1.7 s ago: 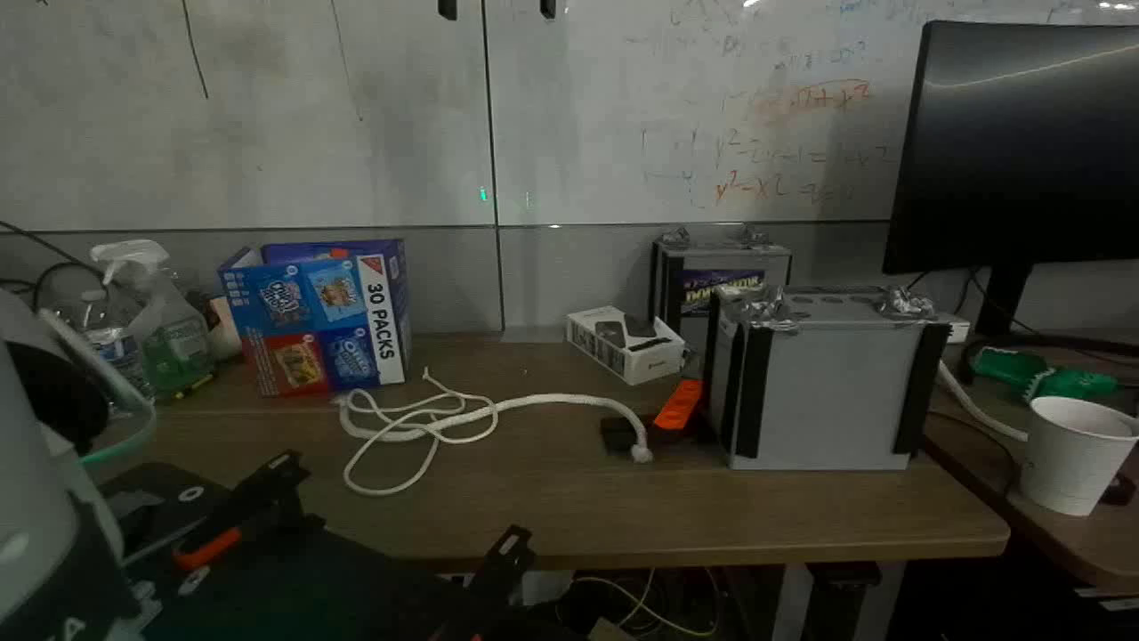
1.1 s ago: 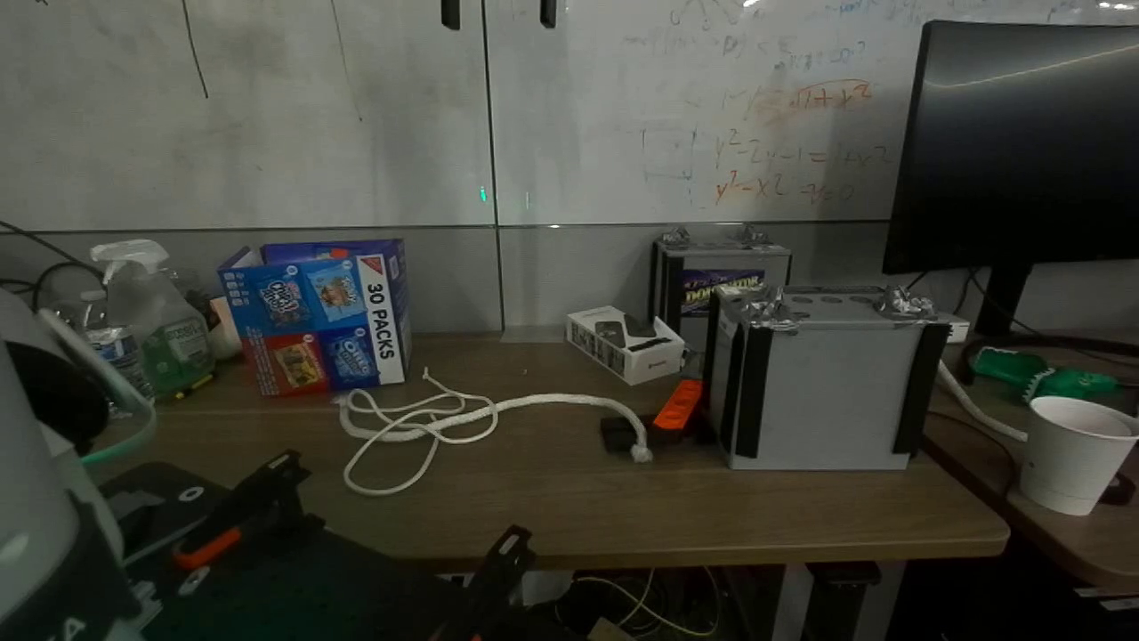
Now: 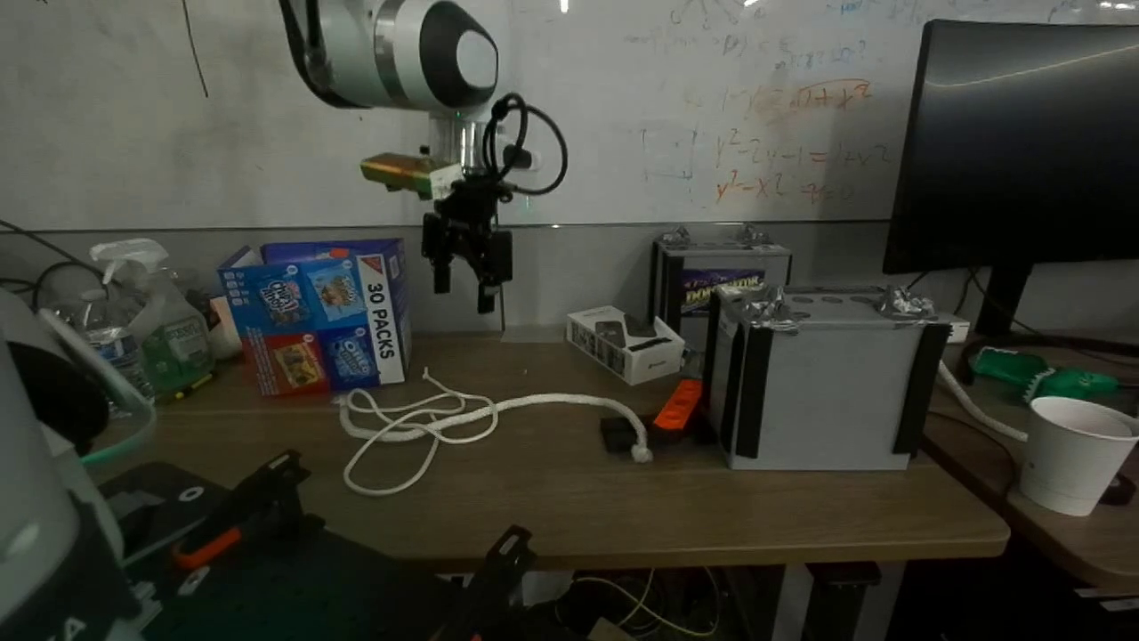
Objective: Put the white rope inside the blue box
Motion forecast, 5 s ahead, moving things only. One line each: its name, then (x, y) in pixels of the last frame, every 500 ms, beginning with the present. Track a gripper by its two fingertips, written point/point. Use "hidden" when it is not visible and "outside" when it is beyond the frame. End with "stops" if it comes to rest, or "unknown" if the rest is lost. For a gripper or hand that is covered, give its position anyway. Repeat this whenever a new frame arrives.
gripper: (486, 311)/(444, 294) (442, 383)/(413, 356) (424, 418)/(403, 388) (401, 445)/(384, 414) (407, 443)/(395, 413) (430, 441)/(418, 413) (435, 443)/(424, 415) (435, 441)/(425, 413) (413, 439)/(405, 411) (411, 447)/(403, 419) (410, 444)/(403, 421)

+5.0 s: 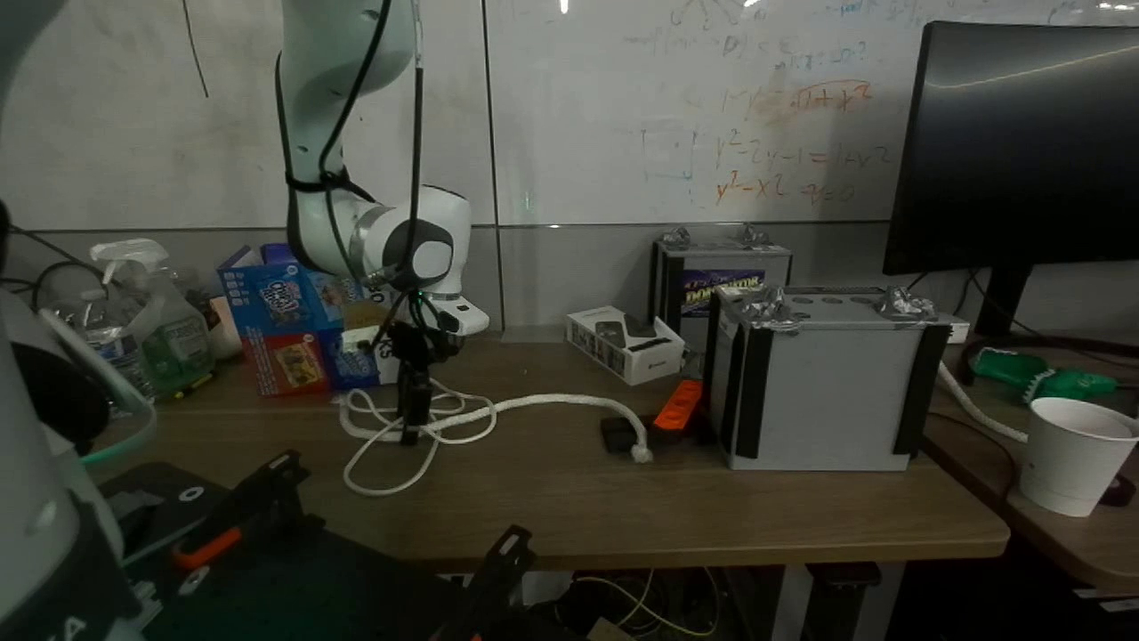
white rope: (459, 424) (480, 391) (502, 358) (491, 306) (422, 208) (370, 122) (343, 96) (329, 103) (311, 85) (303, 106) (296, 127)
gripper: (410, 444)/(403, 421) (410, 431)/(409, 425) (468, 364)/(466, 361) (464, 245)/(462, 243) (398, 126)/(396, 125) (337, 18)/(335, 18) outside (292, 16)/(290, 15) outside outside (260, 35)/(260, 36)

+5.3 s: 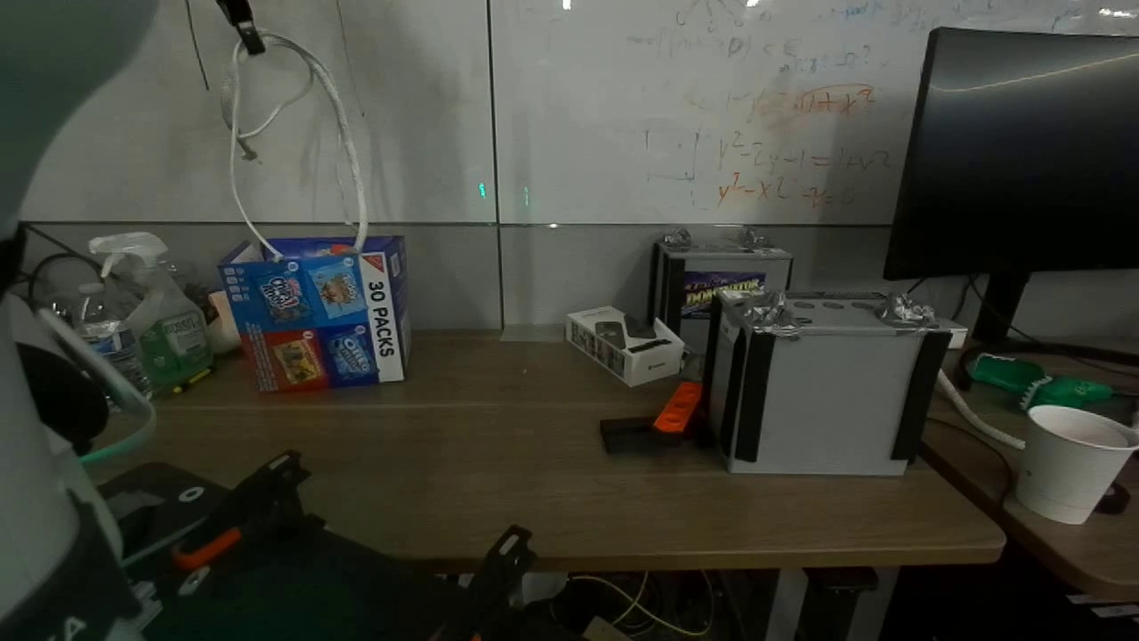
white rope: (294, 142) (289, 166) (295, 178) hidden hidden hidden hidden hidden hidden hidden hidden
gripper: (261, 52)/(260, 53) (266, 83)/(266, 84) (280, 100)/(279, 101) (289, 109)/(288, 111) (301, 103)/(296, 113) (337, 57)/(309, 87) (431, 85)/(374, 104) (455, 127)/(389, 138) (443, 160)/(368, 165) (446, 70)/(359, 85) (373, 55)/(294, 53)

